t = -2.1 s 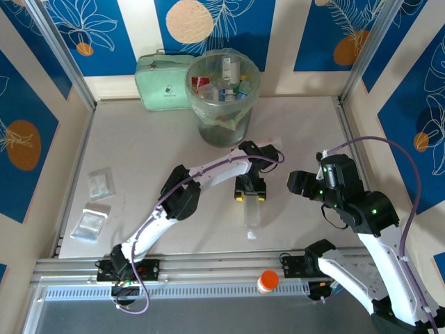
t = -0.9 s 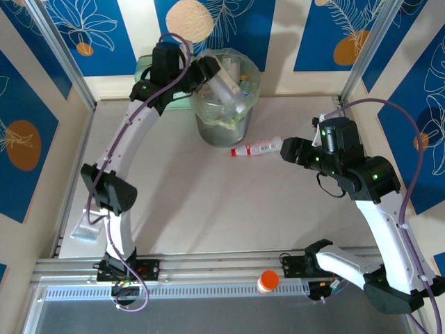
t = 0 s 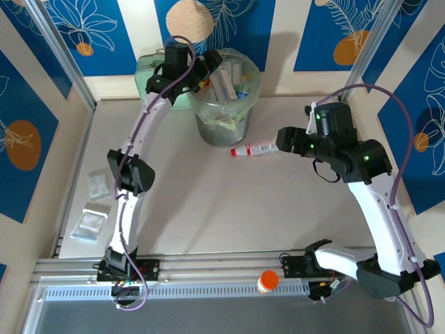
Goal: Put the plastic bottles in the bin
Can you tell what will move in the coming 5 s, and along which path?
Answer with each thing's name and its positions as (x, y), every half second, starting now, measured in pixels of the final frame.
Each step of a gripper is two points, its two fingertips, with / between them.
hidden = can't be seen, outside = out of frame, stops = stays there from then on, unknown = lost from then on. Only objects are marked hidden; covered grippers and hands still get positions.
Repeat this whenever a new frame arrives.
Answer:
plastic bottle with red cap and label: (258, 148) (258, 148) (258, 148) (258, 148) (258, 148) (258, 148) (258, 149) (266, 141) (280, 116) (263, 105) (245, 94)
robot's left gripper: (206, 78)/(220, 60) (179, 75)/(197, 56) (150, 120)/(170, 99) (155, 142)/(176, 123) (153, 161)/(175, 145) (151, 160)/(175, 146) (149, 157)/(173, 145) (151, 154)/(175, 141) (154, 146)/(177, 134) (148, 141)/(172, 131) (149, 141)/(174, 132)
robot's right gripper: (283, 137)/(305, 140) (283, 132)/(305, 136) (278, 150)/(297, 159) (303, 140)/(315, 157) (276, 133)/(284, 153) (264, 133)/(269, 150) (264, 144)/(268, 154) (274, 133)/(279, 143) (292, 99)/(299, 111) (255, 64)/(260, 74) (242, 67)/(250, 79)

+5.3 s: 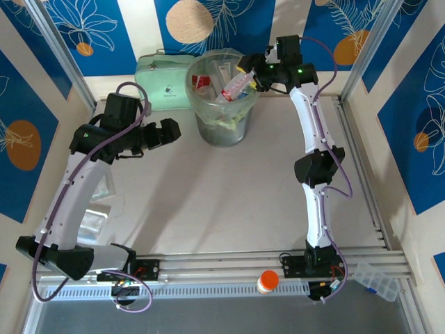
robot's left gripper: (151, 141)/(176, 132) (152, 141)/(176, 132) (152, 141)/(176, 132) (151, 142)/(176, 133) (147, 137)/(173, 130) (122, 142)/(150, 136) (131, 173)/(157, 176) (128, 165)/(152, 165) (130, 159)/(154, 160) (135, 159)/(159, 161) (135, 159)/(159, 161)
robot's right gripper: (238, 68)/(246, 80) (246, 64)/(257, 77) (248, 70)/(257, 76) (243, 74)/(252, 80) (267, 48)/(290, 60) (287, 95)/(316, 106) (279, 157)/(303, 158) (289, 158)/(312, 163) (284, 160)/(305, 161) (281, 154)/(303, 154) (281, 154)/(303, 154)

